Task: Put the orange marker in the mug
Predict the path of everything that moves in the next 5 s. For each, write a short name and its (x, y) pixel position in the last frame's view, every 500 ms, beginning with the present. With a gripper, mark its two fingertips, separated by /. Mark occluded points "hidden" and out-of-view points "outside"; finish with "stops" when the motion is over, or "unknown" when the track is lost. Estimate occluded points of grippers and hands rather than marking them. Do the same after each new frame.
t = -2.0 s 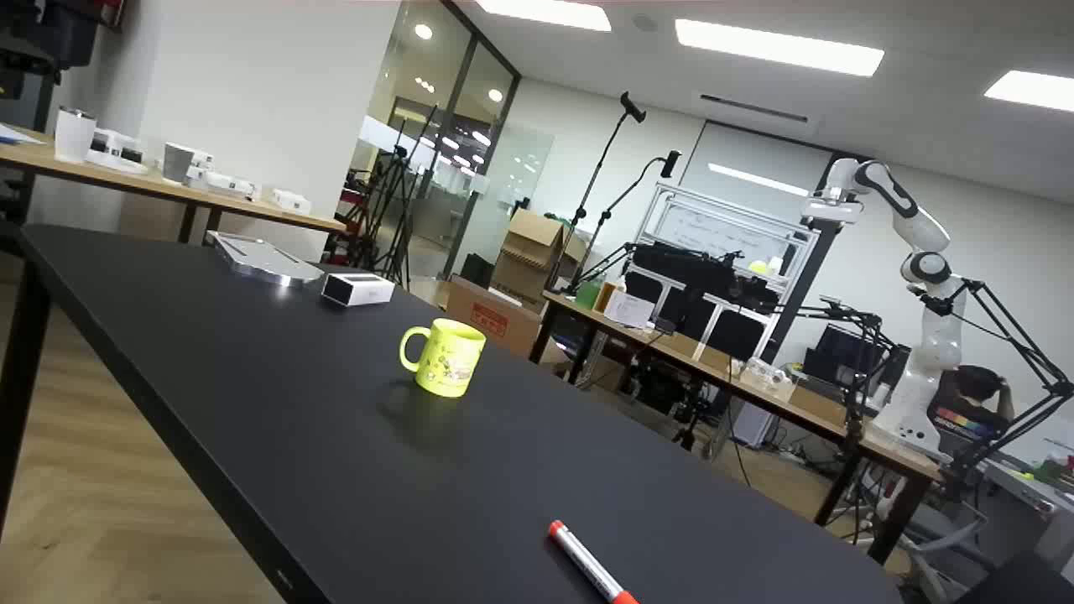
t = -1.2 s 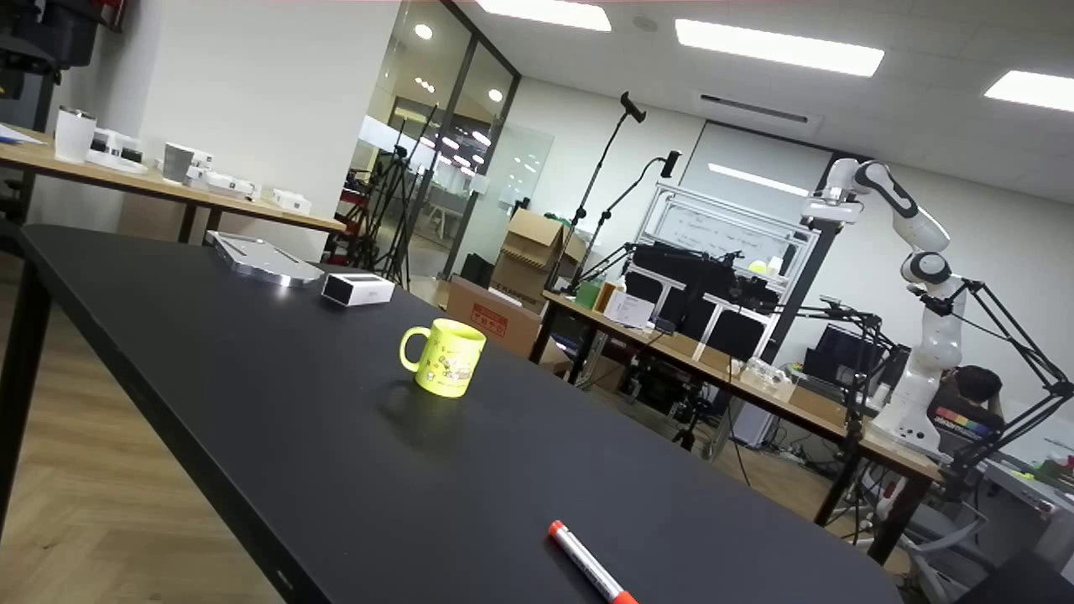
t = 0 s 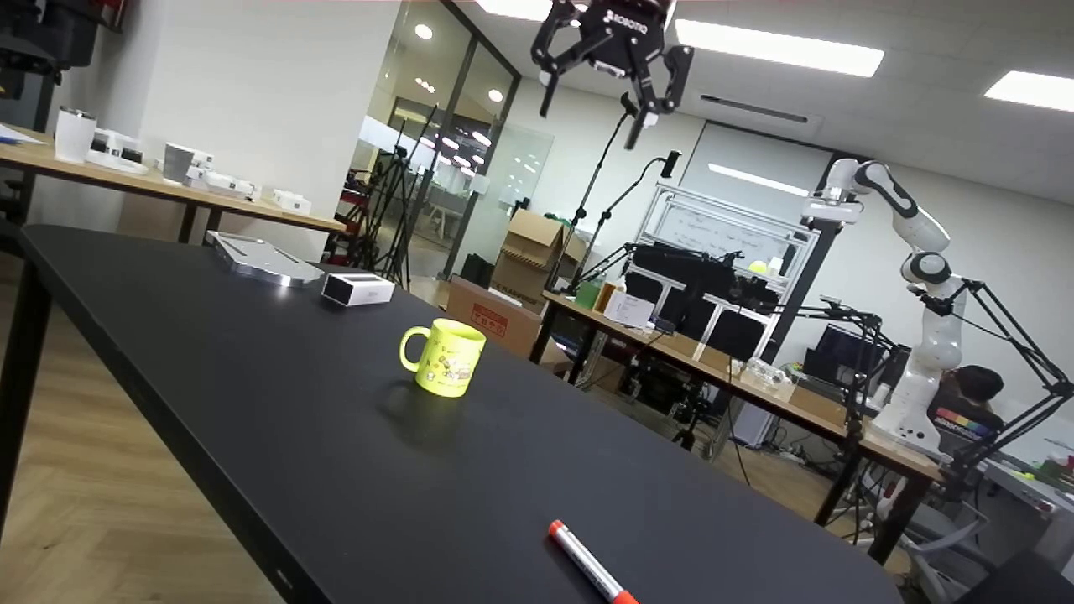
gripper: (627, 147)/(549, 117) (717, 222)/(639, 174) (803, 259)/(727, 235) (807, 259)/(730, 235) (767, 349)/(688, 336) (688, 437)/(616, 429) (648, 478)/(584, 478) (646, 480)/(582, 480) (628, 483)/(565, 490) (605, 520)/(540, 530) (598, 545)/(543, 556)

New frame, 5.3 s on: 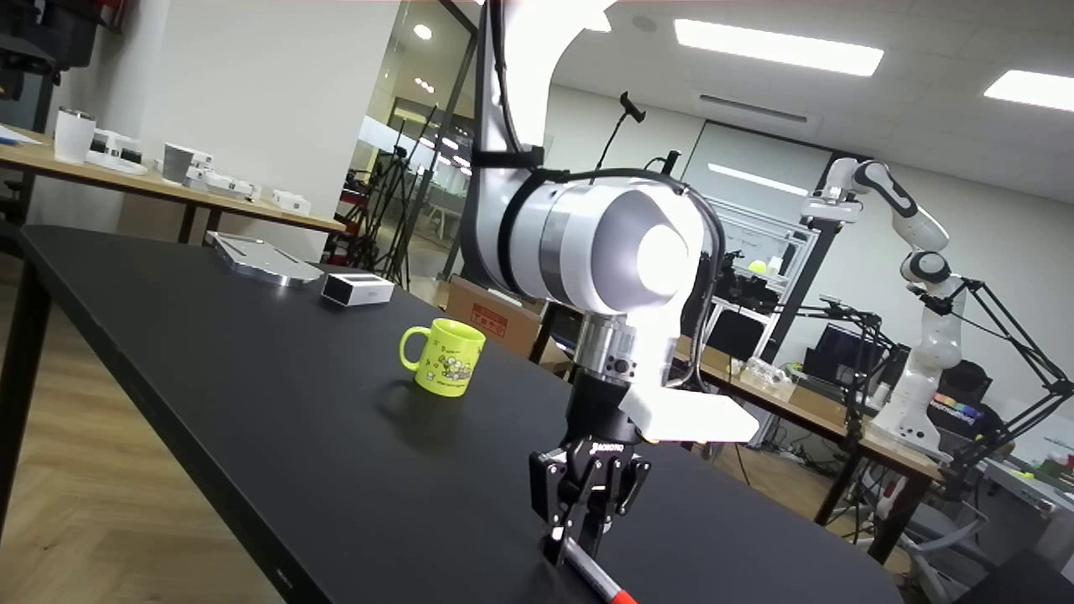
orange marker: (596, 572) (596, 561) (587, 516) (555, 392) (536, 321) (524, 302) (521, 302) (509, 302) (487, 304) (466, 306) (450, 307)
gripper: (587, 552)/(555, 559) (588, 560)/(573, 563) (576, 488)/(563, 489) (543, 369)/(534, 370) (526, 289)/(520, 291) (515, 280)/(510, 281) (516, 281)/(510, 281) (503, 276)/(498, 277) (478, 261)/(473, 262) (453, 267)/(448, 269) (445, 290)/(441, 292)

